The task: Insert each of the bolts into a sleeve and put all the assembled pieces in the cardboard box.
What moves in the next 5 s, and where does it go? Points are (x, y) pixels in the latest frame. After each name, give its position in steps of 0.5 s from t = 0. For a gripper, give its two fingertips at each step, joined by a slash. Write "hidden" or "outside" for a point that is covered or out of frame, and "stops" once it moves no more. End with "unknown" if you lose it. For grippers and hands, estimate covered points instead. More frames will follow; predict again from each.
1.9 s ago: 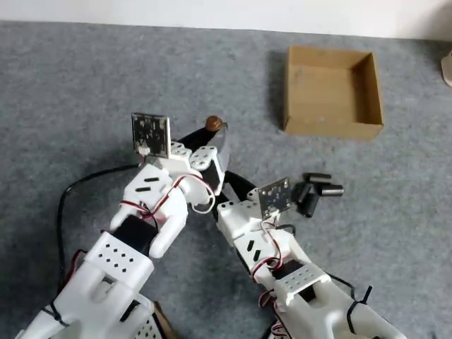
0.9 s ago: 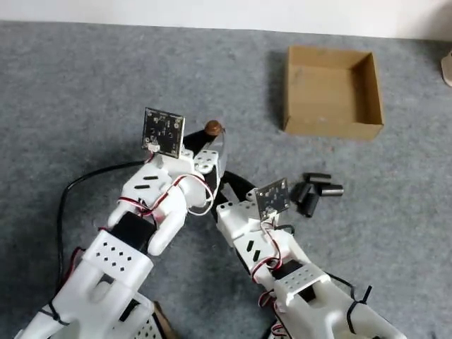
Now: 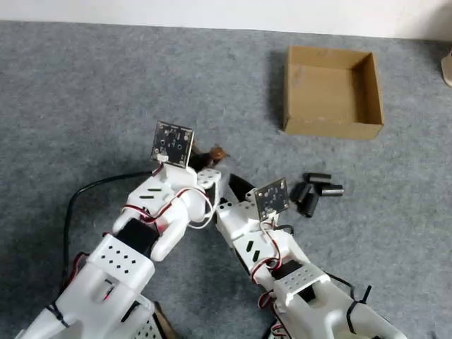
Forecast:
copper bolt: (220, 169) (244, 174) (272, 167) (288, 124) (298, 102) (308, 91) (303, 99) (295, 107) stops
black sleeve: hidden (249, 182) (272, 172) (288, 129) (298, 107) (308, 96) (303, 105) (295, 114) stops
left gripper: (210, 157)/(226, 163) (177, 162)/(244, 180) (147, 181)/(221, 200) (126, 197)/(206, 224) (123, 204)/(203, 238) (124, 208)/(203, 246) stops
right gripper: (213, 180)/(229, 177) (236, 174)/(251, 171) (264, 164)/(279, 163) (280, 123)/(295, 121) (291, 102)/(306, 101) (301, 91)/(317, 92) (306, 94)/(329, 97) (310, 105)/(337, 112) (316, 150)/(334, 164) (320, 172)/(331, 192) (319, 174)/(328, 197)

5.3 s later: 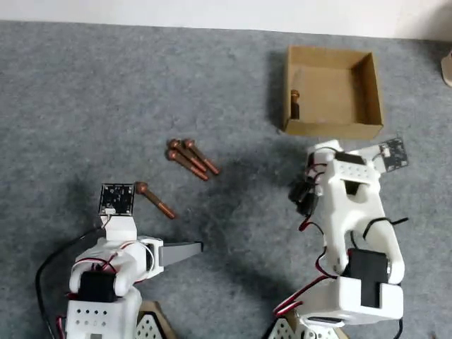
black sleeve: hidden hidden hidden hidden (328, 191) hidden (324, 199) (315, 204) hidden hidden hidden
black sleeve: (307, 205) (307, 211) (307, 211) (307, 211) (307, 211) (307, 211) (304, 218) (300, 223) (300, 223) hidden hidden
left gripper: (124, 208)/(203, 246) (124, 208)/(203, 246) (124, 208)/(203, 246) (124, 208)/(203, 246) (124, 208)/(203, 246) (124, 208)/(203, 246) (124, 208)/(202, 245) (121, 207)/(195, 235) (117, 208)/(161, 221) (115, 212)/(141, 212) (113, 213)/(136, 203)
right gripper: (316, 174)/(326, 196) (307, 180)/(320, 199) (310, 174)/(327, 190) (311, 171)/(335, 184) (311, 179)/(340, 190) (312, 188)/(341, 197) (314, 195)/(334, 201) (306, 202)/(323, 206) (296, 207)/(312, 210) (288, 214)/(304, 218) (283, 218)/(299, 222)

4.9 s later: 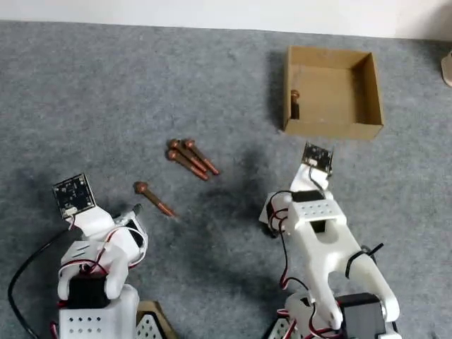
copper bolt: (155, 200) (155, 200) (155, 200) (155, 200) (155, 200) (152, 198) (149, 194) (145, 190) (159, 145) (187, 113) (222, 121)
black sleeve: hidden hidden hidden hidden hidden hidden hidden (267, 204) (258, 190) (248, 183) (242, 186)
left gripper: (115, 216)/(139, 206) (106, 202)/(128, 192) (109, 201)/(126, 192) (122, 200)/(137, 190) (135, 199)/(148, 189) (139, 194)/(150, 185) (136, 188)/(147, 180) (133, 181)/(143, 176) (150, 133)/(161, 129) (181, 98)/(193, 95) (215, 104)/(229, 103)
right gripper: (283, 218)/(299, 222) (283, 218)/(299, 222) (284, 218)/(300, 223) (284, 219)/(300, 223) (285, 219)/(300, 223) (278, 214)/(294, 217) (268, 207)/(284, 207) (258, 199)/(274, 197) (250, 184)/(265, 180) (240, 176)/(255, 172) (233, 179)/(248, 174)

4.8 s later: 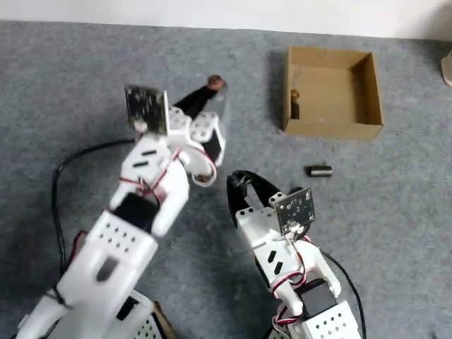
copper bolt: (218, 106) (228, 144) (239, 157) (233, 153) (233, 156) (235, 170) (237, 181) (252, 184) (274, 185) (293, 159) (305, 113)
black sleeve: (242, 186) (242, 186) (245, 186) (241, 186) (240, 183) (239, 183) (238, 186) (252, 187) (274, 189) (293, 162) hidden
left gripper: (212, 89)/(226, 86) (220, 126)/(234, 127) (230, 141)/(244, 141) (223, 138)/(238, 137) (224, 141)/(238, 140) (214, 153)/(244, 157) (195, 167)/(252, 180) (174, 178)/(245, 194) (154, 187)/(229, 203) (150, 189)/(226, 205) (150, 189)/(226, 205)
right gripper: (233, 179)/(248, 174) (234, 179)/(248, 174) (237, 179)/(251, 173) (233, 179)/(247, 174) (232, 176)/(246, 170) (231, 177)/(246, 171) (230, 177)/(247, 172) (244, 176)/(261, 173) (267, 176)/(284, 175) (285, 149)/(303, 149) (297, 110)/(314, 111)

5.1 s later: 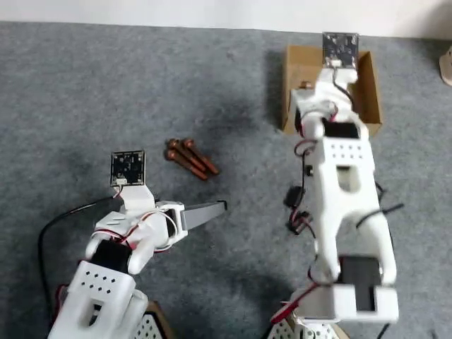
black sleeve: (317, 170) (317, 170) (317, 170) (317, 170) (317, 170) (317, 170) (317, 170) (316, 171) (321, 155) (324, 147) (325, 148)
left gripper: (150, 189)/(226, 205) (150, 189)/(226, 205) (150, 189)/(226, 205) (150, 189)/(226, 205) (150, 189)/(226, 205) (150, 189)/(226, 205) (150, 189)/(226, 205) (150, 189)/(226, 205) (158, 202)/(222, 238) (146, 202)/(214, 209) (138, 193)/(208, 167)
right gripper: (299, 102)/(316, 103) (300, 100)/(317, 101) (302, 105)/(324, 107) (306, 116)/(334, 123) (313, 131)/(339, 145) (320, 146)/(344, 168) (318, 155)/(336, 175) (314, 163)/(325, 177) (316, 148)/(326, 161) (319, 140)/(330, 153) (320, 140)/(331, 153)

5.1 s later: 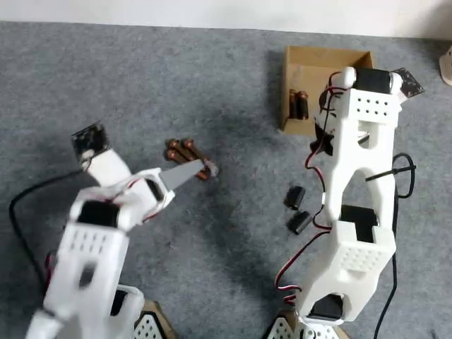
black sleeve: (325, 148) (325, 148) (325, 148) (325, 148) (325, 148) (318, 141) (302, 127) hidden hidden (270, 168) (268, 172)
copper bolt: (186, 165) (186, 165) (186, 165) (186, 165) (185, 165) (184, 166) (171, 176) (161, 175) (174, 156) (191, 133) (206, 119)
left gripper: (139, 192)/(207, 163) (147, 184)/(206, 154) (153, 187)/(184, 161) (163, 178)/(185, 156) (169, 170)/(188, 150) (171, 175)/(186, 149) (157, 178)/(166, 160) (152, 173)/(161, 162) (165, 148)/(175, 141) (183, 119)/(194, 116) (198, 103)/(211, 101)
right gripper: (320, 140)/(331, 153) (320, 140)/(331, 153) (320, 140)/(331, 153) (320, 140)/(331, 153) (320, 140)/(331, 153) (314, 133)/(325, 146) (299, 119)/(313, 135) (281, 167)/(299, 173) (270, 173)/(288, 173) (261, 165)/(278, 160) (259, 168)/(274, 165)

